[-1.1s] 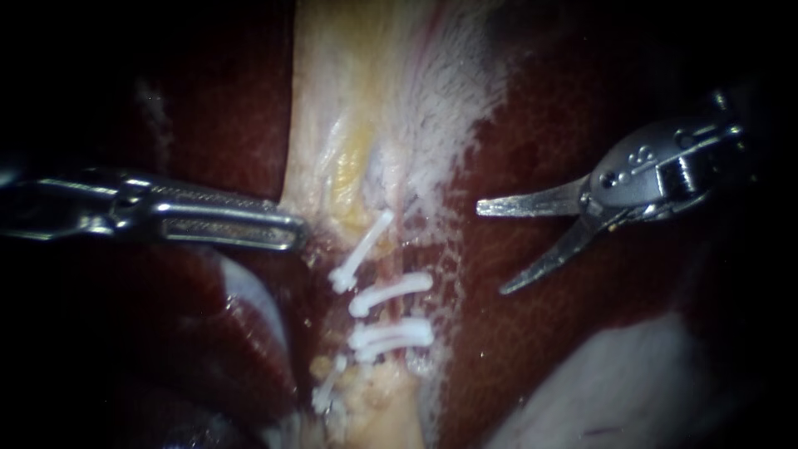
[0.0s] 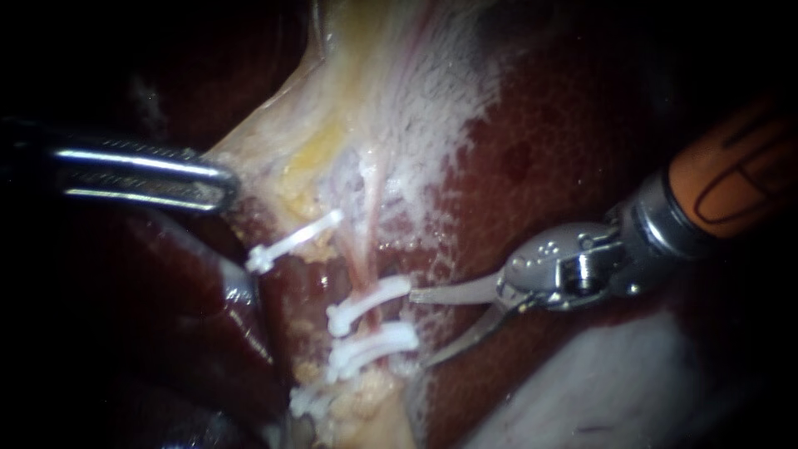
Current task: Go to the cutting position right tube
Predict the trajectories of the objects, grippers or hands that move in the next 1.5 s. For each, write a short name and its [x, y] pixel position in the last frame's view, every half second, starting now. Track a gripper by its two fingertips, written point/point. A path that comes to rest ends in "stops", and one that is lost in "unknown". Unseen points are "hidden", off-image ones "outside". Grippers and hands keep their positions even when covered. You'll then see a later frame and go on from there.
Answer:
right gripper: [410, 296]/[421, 364] [375, 301]/[382, 356] [352, 319]/[355, 350] [344, 327]/[342, 348]

